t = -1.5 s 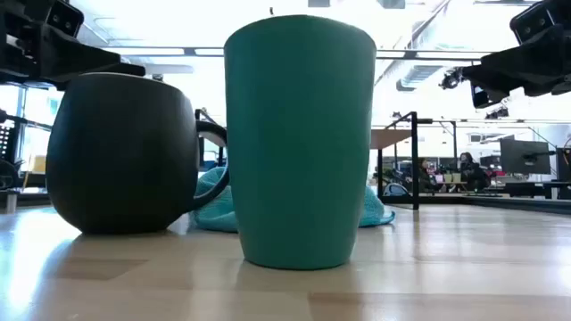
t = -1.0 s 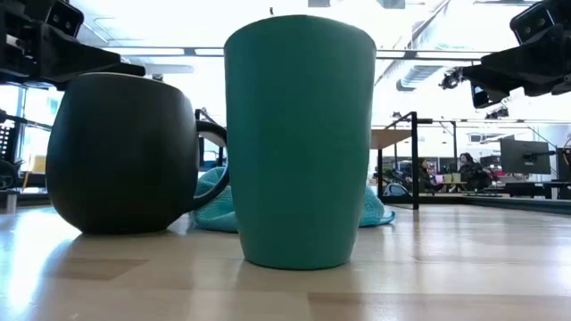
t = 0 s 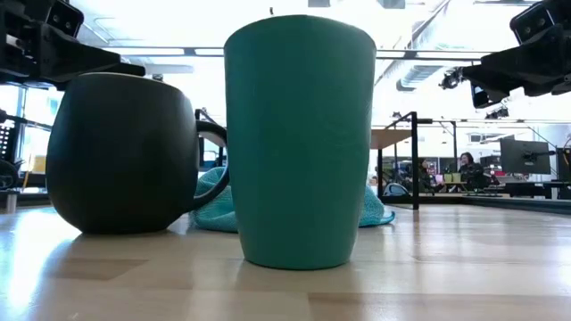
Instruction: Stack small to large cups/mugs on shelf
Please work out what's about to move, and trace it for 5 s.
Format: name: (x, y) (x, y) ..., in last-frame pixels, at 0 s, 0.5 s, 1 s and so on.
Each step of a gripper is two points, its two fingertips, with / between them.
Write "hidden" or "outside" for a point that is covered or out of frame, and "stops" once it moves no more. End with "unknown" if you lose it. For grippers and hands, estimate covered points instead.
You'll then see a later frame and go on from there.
robot's left gripper: (143, 71)/(120, 60) (143, 71)/(120, 60) (143, 71)/(120, 60) (143, 63)/(121, 52) (142, 28)/outside (136, 5)/outside (132, 1)/outside (146, 31)/outside (132, 17)/outside (109, 6)/outside outside
robot's right gripper: (480, 64)/(463, 74) (480, 64)/(463, 74) (480, 64)/(463, 74) (480, 64)/(463, 74) (477, 66)/(461, 74) (464, 21)/(452, 40) (457, 28)/(449, 49) (446, 25)/(441, 44) outside/(429, 21) outside outside

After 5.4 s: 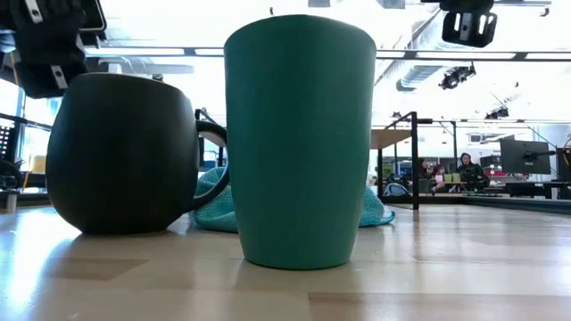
green plastic cup: (300, 141) (300, 141) (300, 141) (300, 141) (300, 141) (300, 141) (300, 141) (300, 141) (300, 141) (300, 141) (290, 116)
robot's left gripper: (82, 14)/outside (77, 14)/outside (73, 30)/outside (75, 36)/outside (55, 50)/outside (44, 75)/(15, 15) (38, 73)/(7, 13) (32, 80)/(1, 20) (29, 87)/outside stops
robot's right gripper: outside outside/(435, 13) outside/(388, 6) outside/(333, 13) (307, 8)/(304, 36) (298, 29)/(299, 59) (292, 65)/(296, 91) (300, 85)/(305, 106) (301, 87)/(307, 108) (303, 96)/(309, 117) (309, 110)/(310, 112)

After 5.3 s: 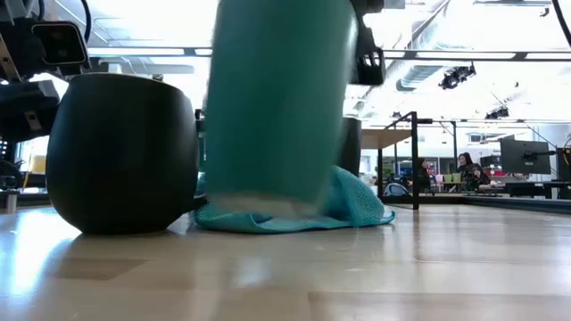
green plastic cup: (279, 91) (266, 37) (271, 40) (277, 43) (298, 45) (325, 44) (352, 56) (359, 66) (360, 80) (358, 91) (358, 98)
robot's left gripper: (30, 86)/outside (59, 93)/(33, 41) (129, 96)/(112, 66) (153, 66)/(144, 46) stops
robot's right gripper: (304, 89)/(304, 90) (292, 33)/(292, 33) (284, 20)/(284, 20) (294, 37)/(294, 37) (306, 43)/(306, 43) (339, 36)/(339, 36) (360, 48)/(360, 48) (369, 60)/(369, 60) (365, 75)/(365, 75) (367, 88)/(367, 88) (363, 96)/(363, 96)

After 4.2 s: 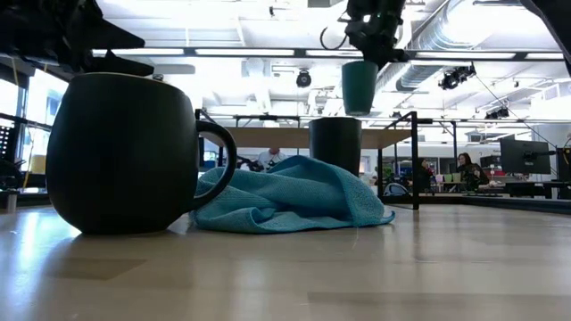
green plastic cup: (359, 87) (358, 94) (358, 100) (358, 104) (358, 109) (362, 102) (355, 108) (359, 105) stops
robot's right gripper: (367, 82)/(367, 82) (366, 93)/(366, 93) (364, 97)/(364, 97) (365, 97)/(365, 97) (364, 104)/(364, 104) (370, 96)/(370, 96) (364, 104)/(364, 104) (369, 104)/(369, 104) (369, 97)/(369, 97) (372, 95)/(372, 95) (367, 101)/(367, 101)

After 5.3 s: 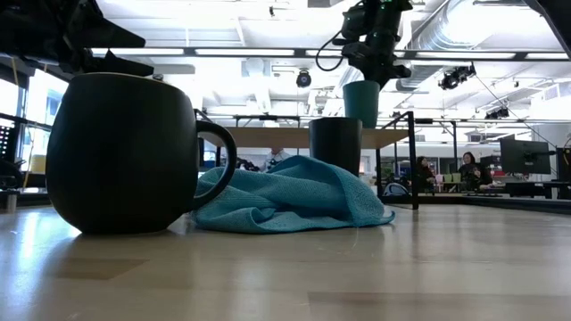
robot's left gripper: (153, 69)/(145, 45) (153, 69)/(145, 45) (153, 69)/(145, 46) (153, 69)/(145, 46) (152, 70)/(145, 46) (152, 70)/(145, 47) (152, 70)/(145, 47) (152, 70)/(145, 46) (152, 70)/(145, 46) (152, 69)/(143, 44) (152, 59)/(143, 30)
robot's right gripper: (369, 101)/(369, 101) (367, 100)/(367, 100) (365, 100)/(365, 100) (363, 103)/(363, 103) (365, 104)/(365, 104) (362, 103)/(366, 105) (360, 102)/(365, 105) (359, 99)/(364, 101) (366, 69)/(370, 73) (393, 2)/(395, 8) outside

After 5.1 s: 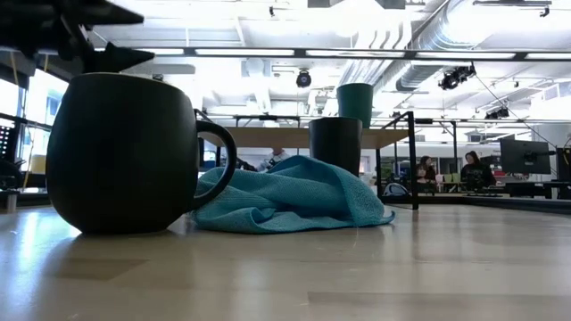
tall black tumbler: (335, 164) (335, 164) (335, 164) (335, 164) (335, 164) (335, 164) (335, 164) (335, 164) (337, 163) (334, 150) (333, 109)
robot's left gripper: (153, 51)/(143, 20) (152, 51)/(140, 18) (150, 58)/(139, 26) (150, 63)/(140, 32) (150, 64)/(140, 33) (151, 69)/(142, 39) stops
robot's right gripper: outside outside/(384, 2) (399, 81)/(404, 82) (363, 88)/(368, 91) (353, 104)/(359, 107) (346, 112)/(353, 117) (346, 131)/(353, 135) (347, 131)/(354, 135) (351, 134)/(351, 134) (349, 129)/(349, 129) (346, 86)/(346, 86)

